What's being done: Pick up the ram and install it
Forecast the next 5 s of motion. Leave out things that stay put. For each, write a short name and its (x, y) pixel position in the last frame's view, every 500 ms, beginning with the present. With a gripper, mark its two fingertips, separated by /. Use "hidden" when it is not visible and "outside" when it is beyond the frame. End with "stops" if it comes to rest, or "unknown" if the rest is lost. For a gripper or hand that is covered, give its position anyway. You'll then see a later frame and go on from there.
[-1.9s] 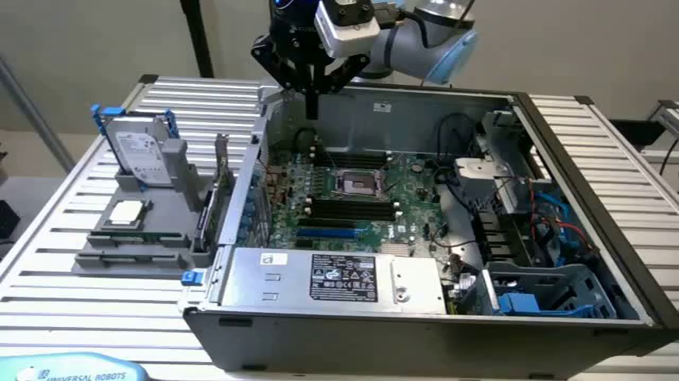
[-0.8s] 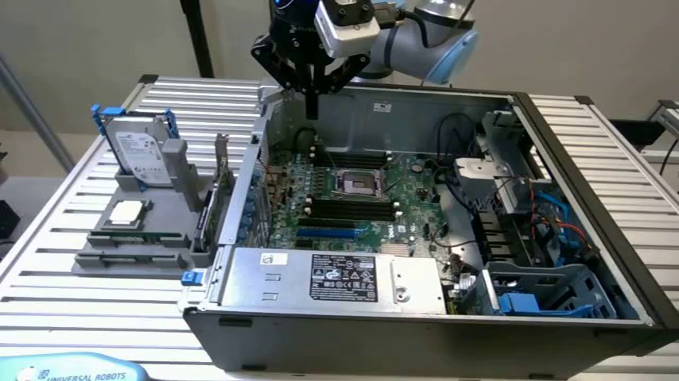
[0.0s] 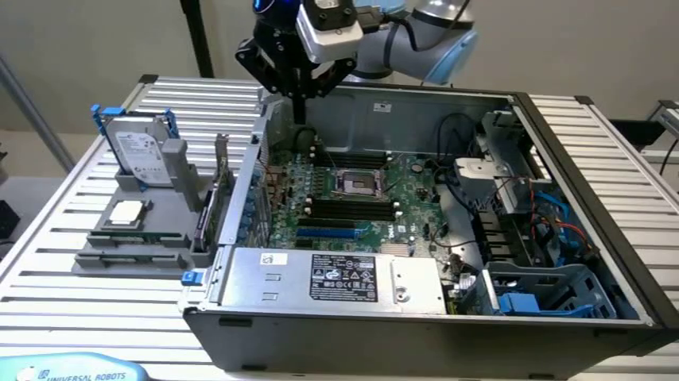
gripper: (300, 120)/(300, 120) (282, 125)/(281, 125) (262, 130)/(261, 130) (241, 133)/(241, 133) (220, 137)/(220, 137) (199, 140)/(199, 140) (178, 142)/(178, 142) (159, 145)/(158, 145) (140, 149)/(140, 149) (121, 152)/(121, 152) (103, 155)/(103, 155)

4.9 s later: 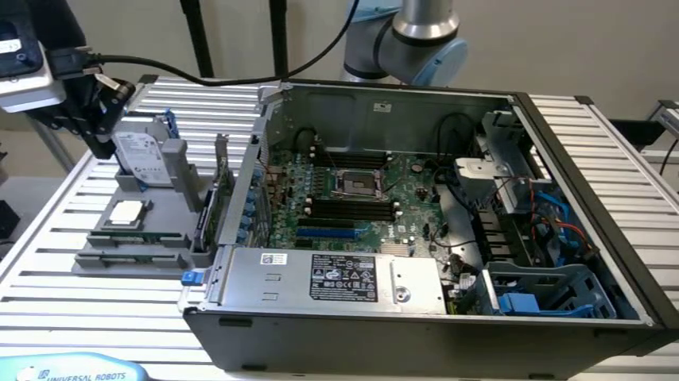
gripper: (107, 154)/(106, 154) (88, 156)/(88, 156) stops

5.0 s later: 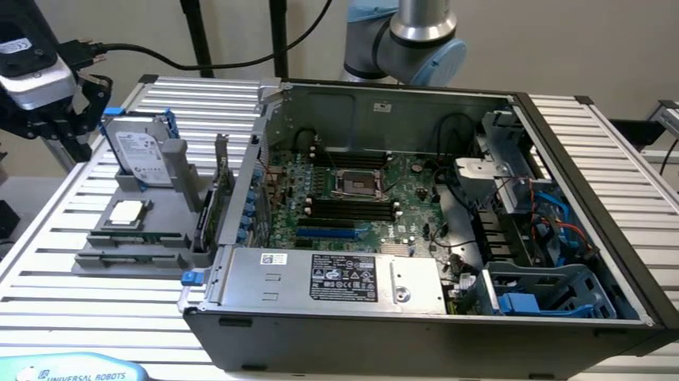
gripper: (85, 157)/(84, 157) (85, 159)/(85, 159) (86, 162)/(86, 162) (87, 165)/(87, 165) (88, 167)/(88, 167) (89, 170)/(88, 170) (90, 172)/(89, 173) (90, 175)/(90, 175) (91, 178)/(91, 178) (92, 180)/(91, 181) (93, 184)/(92, 184)

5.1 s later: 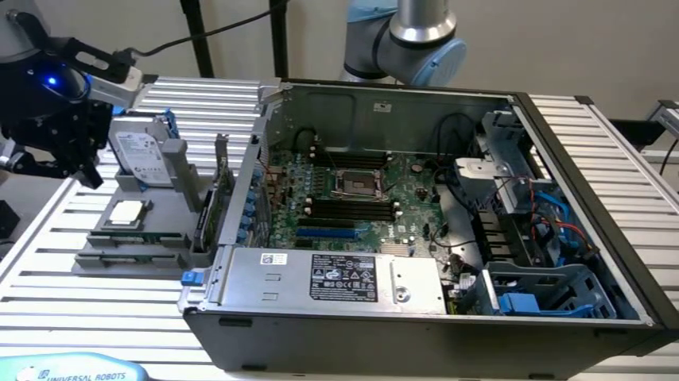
gripper: (93, 184)/(93, 185) (94, 188)/(94, 188) (96, 192)/(96, 192) (101, 197)/(100, 197) (106, 202)/(105, 203) (111, 208)/(111, 208) (117, 213)/(117, 214) (120, 221)/(120, 221) (119, 226)/(119, 226) (122, 226)/(120, 231) (126, 226)/(119, 242)

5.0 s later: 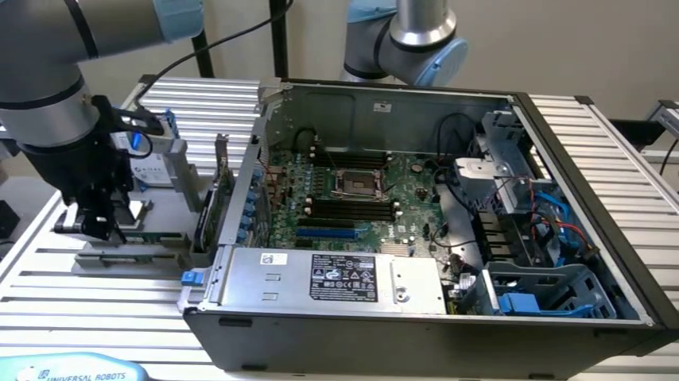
gripper: (126, 226)/(119, 242) (127, 232)/(118, 252) (129, 238)/(120, 258) (131, 241)/(123, 261) (133, 243)/(126, 264) (135, 245)/(128, 265) (136, 244)/(129, 265) (136, 246)/(129, 266) stops

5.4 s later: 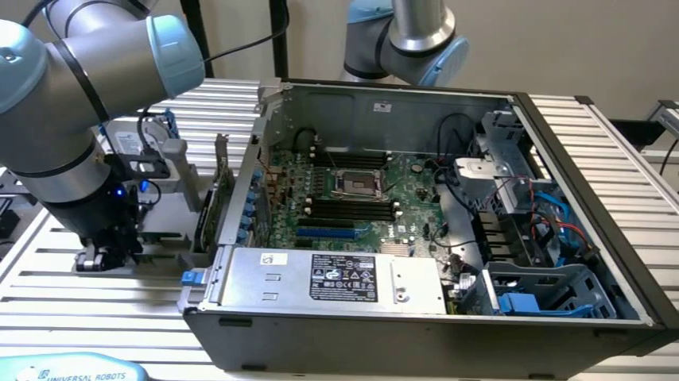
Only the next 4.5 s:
gripper: (135, 251)/(130, 265) (134, 254)/(131, 262) (133, 256)/(132, 259) (133, 257)/(132, 259) (133, 257)/(132, 259) (133, 258)/(132, 260) (134, 256)/(133, 259) (133, 254)/(133, 256) (133, 251)/(131, 254) (130, 246)/(129, 249)

